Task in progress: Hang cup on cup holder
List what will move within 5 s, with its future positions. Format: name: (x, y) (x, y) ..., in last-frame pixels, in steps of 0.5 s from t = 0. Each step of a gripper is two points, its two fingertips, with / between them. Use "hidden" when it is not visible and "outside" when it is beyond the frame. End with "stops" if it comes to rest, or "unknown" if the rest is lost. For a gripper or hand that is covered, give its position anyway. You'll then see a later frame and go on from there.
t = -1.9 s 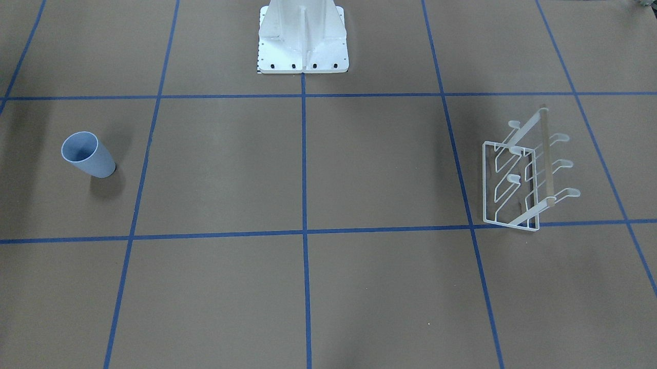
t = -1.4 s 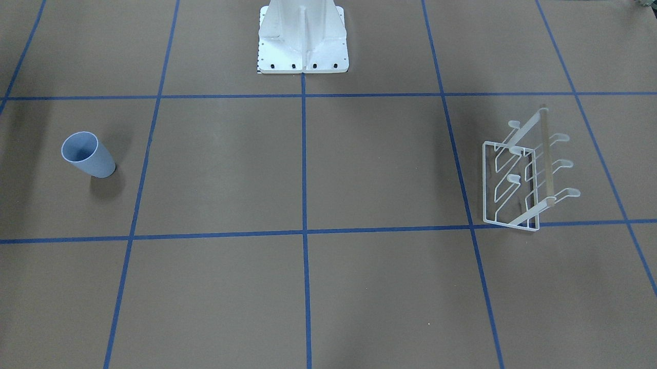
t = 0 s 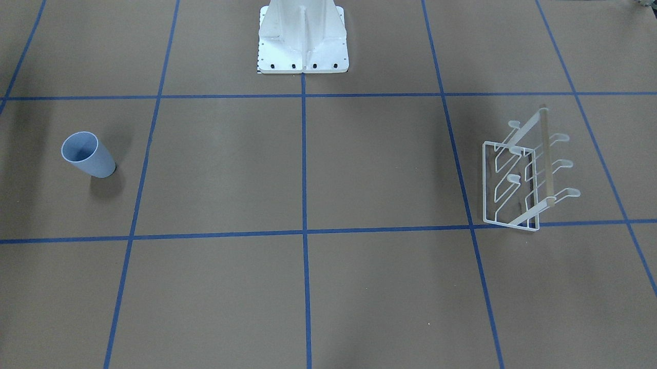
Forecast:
light blue cup: (89, 155) (89, 155) (89, 155) (89, 155) (89, 155) (89, 155) (89, 155) (96, 152) (106, 149) (130, 151) (173, 143)
robot's left gripper: outside outside outside outside outside outside outside outside outside outside outside/(632, 196)
robot's right gripper: outside outside outside (28, 155)/outside (67, 154)/(28, 160) (82, 150)/(45, 157) (88, 149)/(52, 156) (84, 153)/(63, 156) (83, 152)/(81, 153) (105, 151)/(103, 152) (155, 152)/(154, 153)

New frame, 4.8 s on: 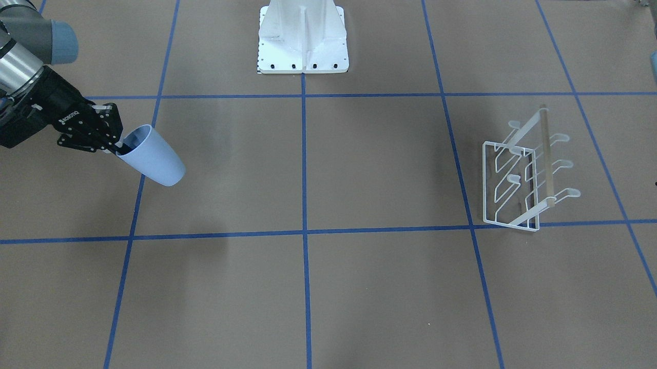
light blue cup: (152, 155) (203, 127) (247, 86) (277, 34) (290, 20) (303, 5) (306, 1) (306, 1) hidden hidden hidden
robot's left gripper: outside (634, 196)/(606, 186) (558, 155)/(556, 132) (435, 94)/(442, 57) (359, 58)/(366, 16) (337, 46)/(341, 5) (323, 31)/outside (323, 18)/outside (317, 5)/outside outside (343, 31)/outside
robot's right gripper: (132, 156)/(131, 156) (189, 139)/(188, 140) (227, 95)/(227, 96) (261, 42)/(261, 44) (277, 21)/(276, 24) (286, 6)/(285, 8) (288, 3)/(288, 5) (288, 3)/(288, 5) outside/(288, 6) outside/(270, 27) (212, 65)/(197, 107)

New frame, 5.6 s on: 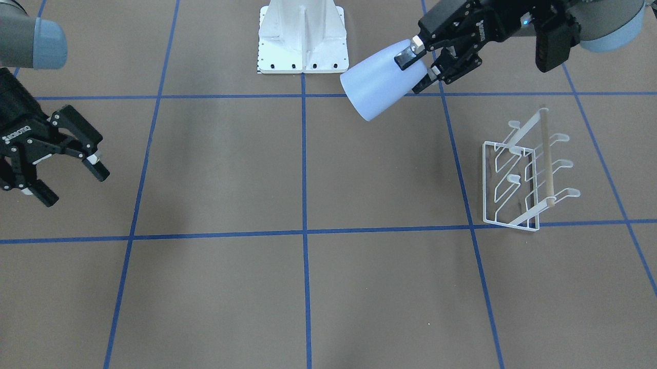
light blue cup: (383, 80) (433, 103) (484, 127) (515, 145) (531, 159) (532, 168) (525, 174) (520, 177) (508, 183) (498, 187) (497, 187)
robot's left gripper: (406, 91)/(392, 70) (476, 122)/(454, 112) (517, 134)/(491, 127) (555, 144)/(524, 139) (563, 157)/(531, 154) (560, 170)/(528, 168) (551, 175)/(519, 173) (542, 176)/(512, 175) (562, 182)/(524, 182) (577, 176)/(528, 175) (633, 162)/(584, 161)
robot's right gripper: (104, 178)/(57, 201) (20, 206)/outside outside outside outside outside outside outside outside outside outside

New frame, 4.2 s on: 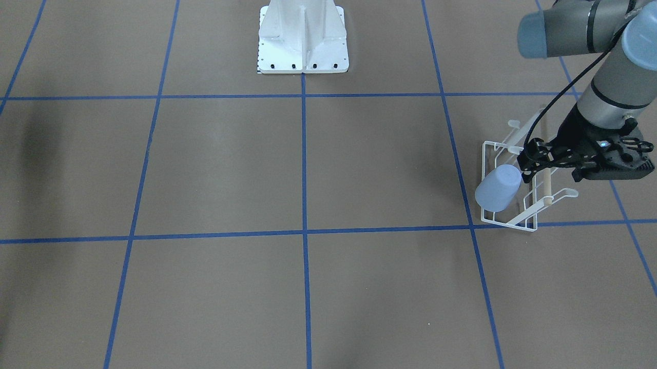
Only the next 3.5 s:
robot's left gripper: (571, 180)/(524, 181) (598, 171)/(549, 170) outside/(631, 154) outside outside outside outside outside

